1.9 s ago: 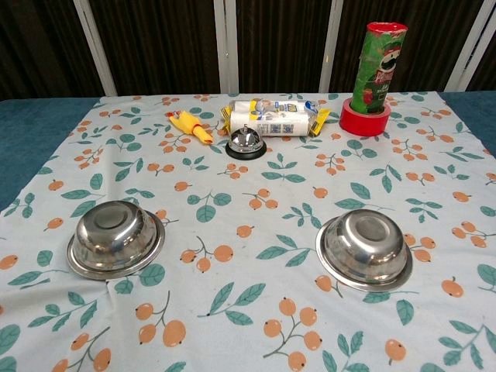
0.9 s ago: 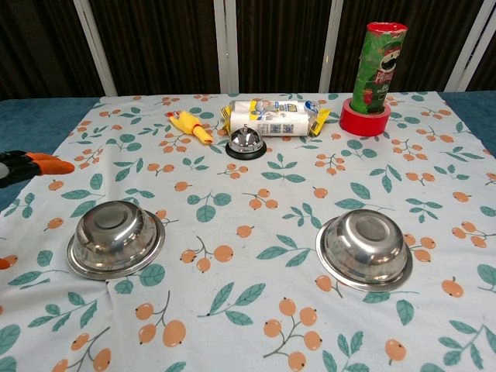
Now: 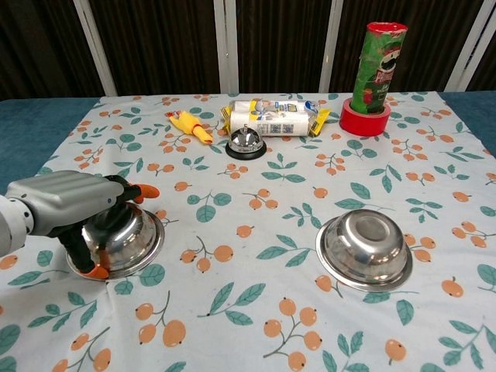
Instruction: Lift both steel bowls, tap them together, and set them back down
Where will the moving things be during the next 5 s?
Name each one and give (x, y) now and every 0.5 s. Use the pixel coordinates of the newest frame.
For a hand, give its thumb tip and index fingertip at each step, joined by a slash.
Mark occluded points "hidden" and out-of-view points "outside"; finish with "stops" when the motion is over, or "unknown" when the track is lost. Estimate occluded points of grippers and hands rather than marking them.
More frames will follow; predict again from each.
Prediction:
steel bowl: (115, 239) (118, 228) (94, 195) (38, 145) (10, 129) (4, 130) (5, 136) (8, 139) (28, 129) (58, 65) (113, 51)
steel bowl: (364, 250) (364, 250) (364, 250) (364, 250) (357, 249) (345, 245) (351, 236) (357, 224) (343, 169) (365, 105) (341, 72)
left robot hand: (108, 275)/(158, 193) (112, 263)/(155, 192) (86, 232)/(131, 164) (27, 187)/(78, 112) (0, 173)/(46, 98) (0, 172)/(40, 102) (0, 178)/(41, 109) (0, 180)/(43, 110) (20, 166)/(66, 95) (62, 116)/(89, 24) (118, 109)/(140, 0)
right robot hand: outside outside outside (454, 270)/(410, 181) (376, 294)/(319, 210) (353, 283)/(302, 210) (357, 273)/(312, 212) (361, 258)/(317, 196) (339, 206)/(308, 136) (356, 103)/(356, 75) (334, 41)/(342, 47)

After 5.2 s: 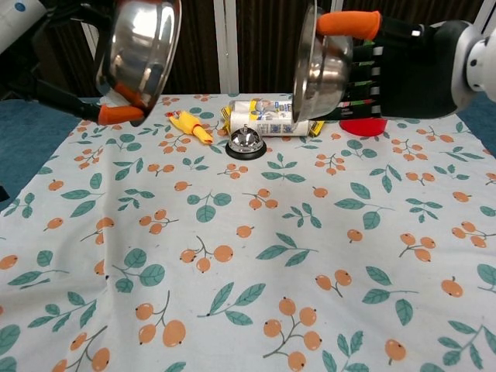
steel bowl: (139, 56) (180, 63) (188, 58) (186, 55) (192, 61) (188, 62) (184, 48) (165, 62) (156, 126) (153, 192) (143, 210)
steel bowl: (322, 64) (283, 71) (276, 72) (279, 73) (271, 67) (236, 57) (281, 58) (334, 71) (381, 141) (401, 221) (395, 247)
left robot hand: (143, 115)/(167, 0) (176, 123)/(208, 1) (182, 121)/(219, 0) (178, 118)/(219, 0) (182, 125)/(225, 0) (188, 123)/(217, 0) (182, 118)/(219, 0) (160, 124)/(207, 14) (141, 177)/(199, 80) (133, 234)/(192, 161) (124, 248)/(183, 177)
right robot hand: (317, 25)/(324, 43) (270, 25)/(281, 53) (259, 26)/(274, 54) (264, 24)/(278, 55) (255, 10)/(270, 48) (221, 0)/(239, 39) (267, 7)/(281, 43) (321, 42)/(332, 46) (372, 156)/(360, 106) (410, 257)/(359, 187) (409, 282)/(348, 207)

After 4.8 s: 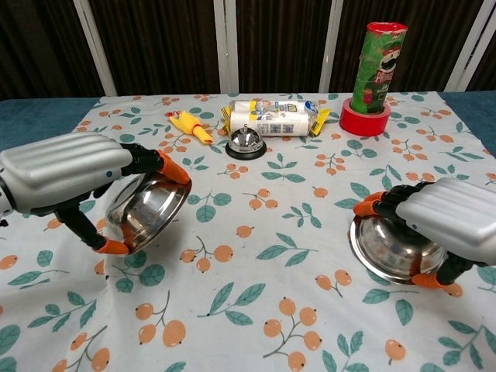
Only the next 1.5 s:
steel bowl: (148, 211) (135, 209) (158, 237) (165, 253)
steel bowl: (398, 245) (390, 250) (381, 266) (379, 274)
left robot hand: (128, 250)/(188, 181) (118, 244)/(175, 170) (115, 251)/(176, 165) (139, 227)/(177, 141)
right robot hand: (412, 280)/(354, 210) (405, 285)/(339, 203) (380, 292)/(336, 211) (372, 265)/(336, 181)

